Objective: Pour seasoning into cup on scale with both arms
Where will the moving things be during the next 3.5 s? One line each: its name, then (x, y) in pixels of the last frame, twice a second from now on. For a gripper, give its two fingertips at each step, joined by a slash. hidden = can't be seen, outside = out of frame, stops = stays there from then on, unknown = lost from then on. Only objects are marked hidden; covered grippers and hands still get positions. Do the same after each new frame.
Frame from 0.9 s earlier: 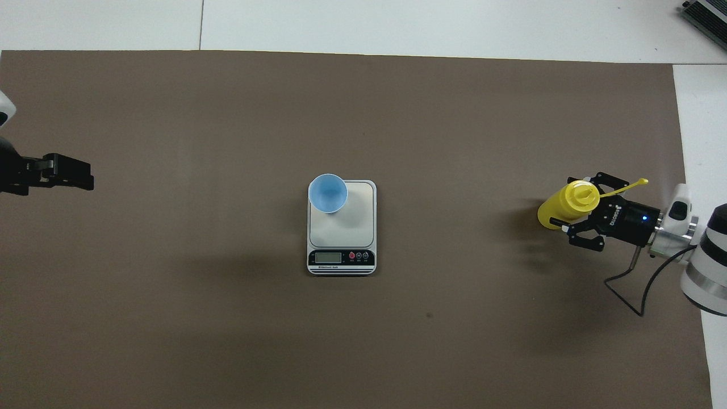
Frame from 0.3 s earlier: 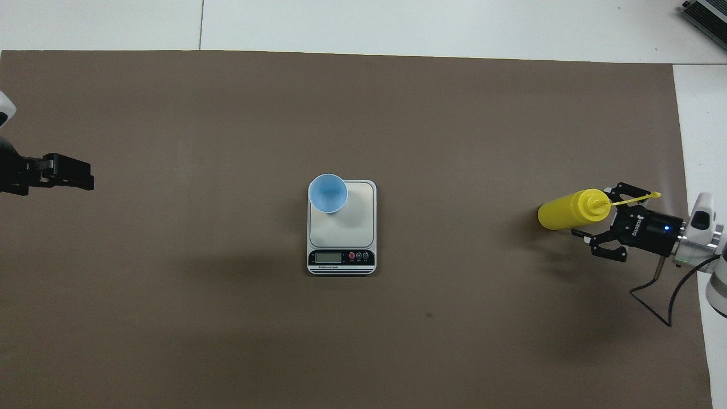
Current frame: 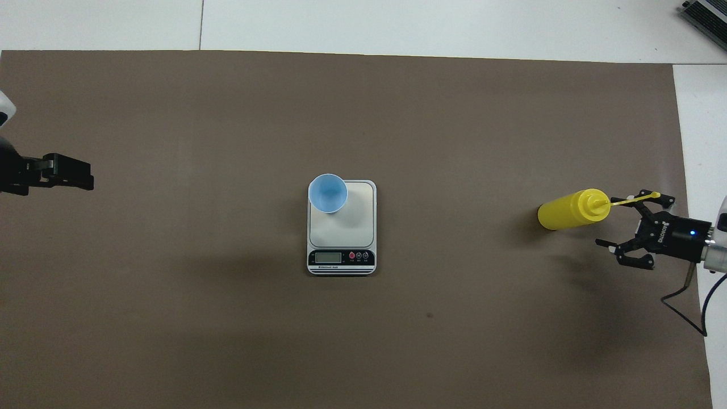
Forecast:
robot's right gripper: (614, 199)/(600, 237) (652, 200)/(633, 237) (671, 196)/(639, 228) (677, 194)/(628, 208) (695, 189)/(633, 188) (714, 176)/(645, 173) (697, 183)/(632, 169) (684, 189)/(622, 174)

